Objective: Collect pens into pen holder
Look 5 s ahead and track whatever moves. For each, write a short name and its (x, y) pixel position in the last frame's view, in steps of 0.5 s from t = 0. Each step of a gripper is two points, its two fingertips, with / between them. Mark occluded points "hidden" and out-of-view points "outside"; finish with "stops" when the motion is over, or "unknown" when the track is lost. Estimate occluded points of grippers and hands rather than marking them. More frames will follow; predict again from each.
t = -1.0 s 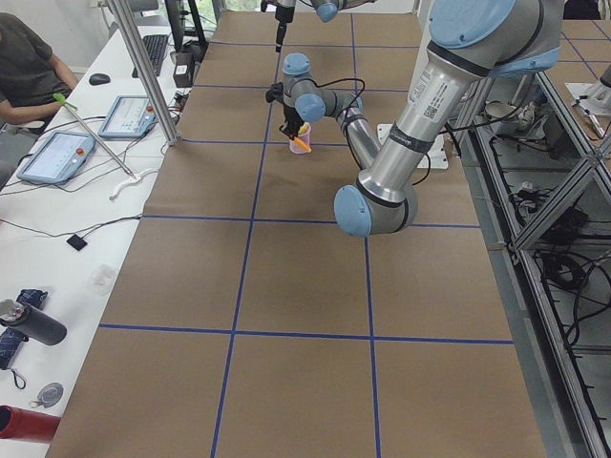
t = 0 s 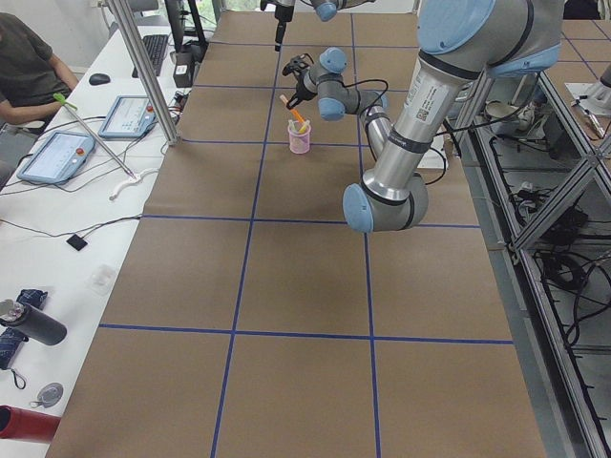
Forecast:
orange pen: (292, 109) (295, 119) (297, 129) (299, 135) stops
robot's left gripper: (289, 109)/(291, 106) (290, 113)/(292, 111) (290, 117)/(293, 114) (287, 116)/(297, 107) (277, 137)/(291, 123) (272, 189)/(284, 170) (260, 245)/(272, 223) (257, 298)/(265, 269) (244, 313)/(249, 281) (242, 311)/(246, 279) (265, 315)/(270, 282)
robot's right gripper: (278, 54)/(280, 47) (278, 54)/(280, 47) (278, 54)/(280, 47) (277, 54)/(280, 47) (277, 50)/(279, 42) (278, 39)/(279, 31) (281, 27)/(281, 19) (286, 24)/(286, 16) (287, 21)/(288, 15) (287, 19)/(288, 13) (296, 17)/(296, 10)

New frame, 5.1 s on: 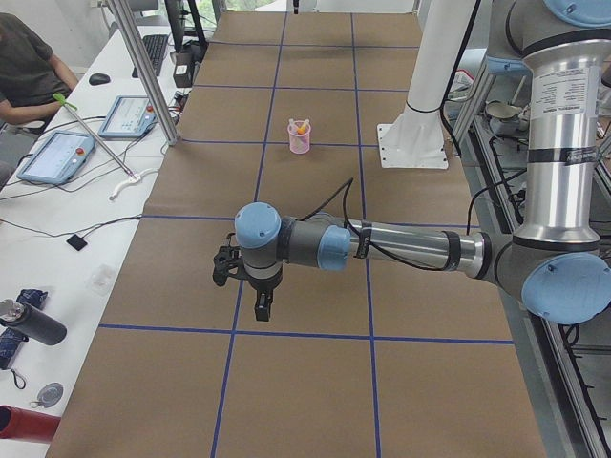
robot's left gripper: (266, 316)/(271, 283) (281, 324)/(285, 290) (284, 316)/(284, 283) (277, 335)/(280, 302) (284, 333)/(285, 300) (284, 329)/(285, 296) (279, 333)/(289, 300) (281, 335)/(290, 302) (284, 334)/(292, 301) (290, 327)/(296, 293) (291, 328)/(295, 294)

